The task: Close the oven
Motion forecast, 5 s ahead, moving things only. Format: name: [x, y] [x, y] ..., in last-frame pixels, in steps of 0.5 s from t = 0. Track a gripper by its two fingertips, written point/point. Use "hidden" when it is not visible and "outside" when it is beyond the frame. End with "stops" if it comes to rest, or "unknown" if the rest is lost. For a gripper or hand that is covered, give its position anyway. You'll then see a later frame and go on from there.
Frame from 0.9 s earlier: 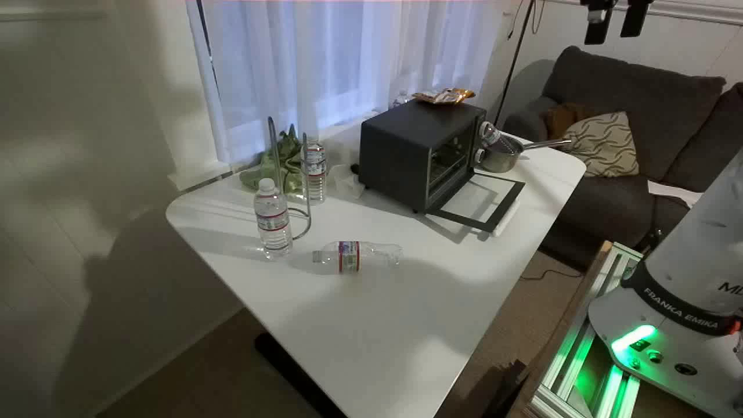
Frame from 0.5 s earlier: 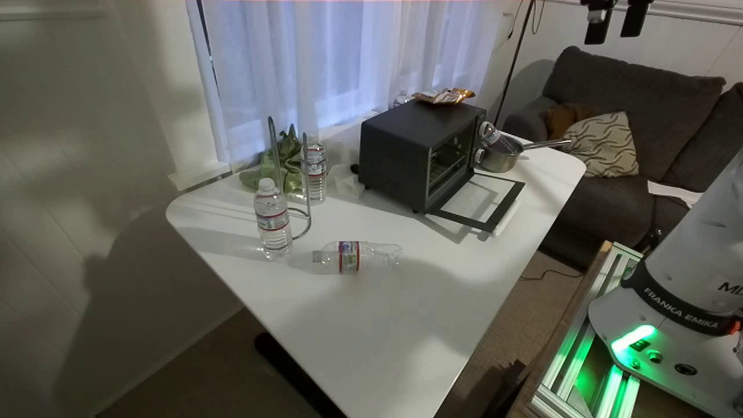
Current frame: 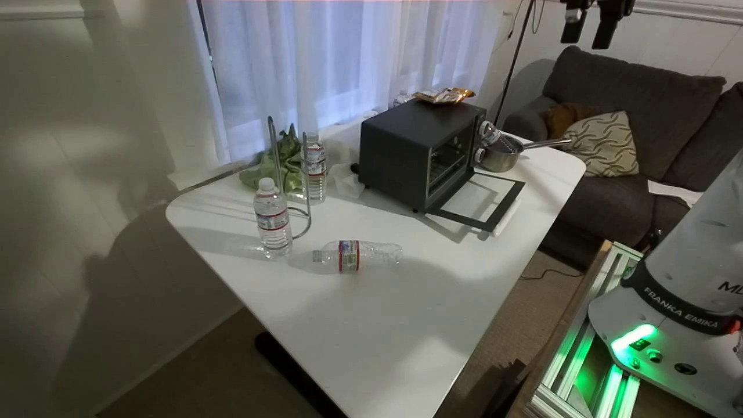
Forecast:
gripper: [600, 48]/[570, 44] [555, 95]/[540, 77] [539, 135]/[532, 112] [540, 149]/[531, 124] [541, 150]/[531, 126] [534, 159]/[527, 137] [522, 174]/[517, 154] [516, 177]/[512, 159] [513, 184]/[509, 165] [517, 186]/[514, 165] [518, 176]/[518, 152]

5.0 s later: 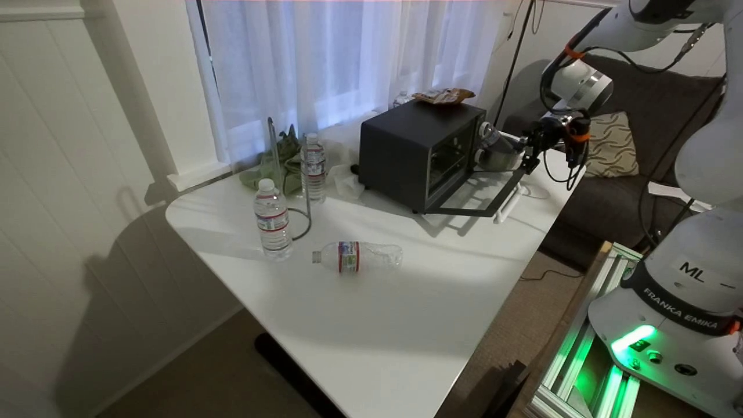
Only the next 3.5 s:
toaster oven glass door: [479, 192] [470, 179] [461, 167] [455, 159] stops
gripper: [518, 176]/[518, 152] [510, 157]/[515, 128] [493, 138]/[503, 108] [492, 137]/[502, 108] [517, 128]/[519, 100] [537, 113]/[531, 92] [547, 90]/[536, 80] unknown

